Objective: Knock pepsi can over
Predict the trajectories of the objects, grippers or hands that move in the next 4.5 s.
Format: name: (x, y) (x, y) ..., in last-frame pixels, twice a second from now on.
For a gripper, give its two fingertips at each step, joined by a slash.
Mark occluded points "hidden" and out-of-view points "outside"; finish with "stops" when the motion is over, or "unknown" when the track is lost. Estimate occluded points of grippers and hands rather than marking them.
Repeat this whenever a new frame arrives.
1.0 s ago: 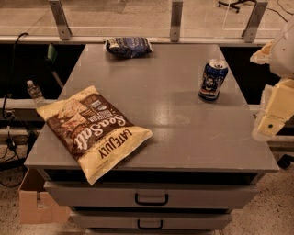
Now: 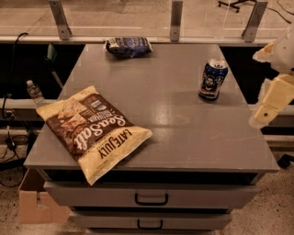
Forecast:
blue Pepsi can: (213, 80) (213, 80) (213, 80) (213, 80) (213, 80) (212, 81) (195, 91) (180, 101) stops
robot gripper: (255, 124)/(254, 57) (239, 115)/(246, 61) (225, 110)/(241, 64) (216, 105)/(236, 65) (206, 99)/(227, 65) (199, 95)/(216, 64) (184, 96)/(197, 62) (175, 96)/(183, 59) (181, 94)/(187, 54) (212, 82)/(223, 42)

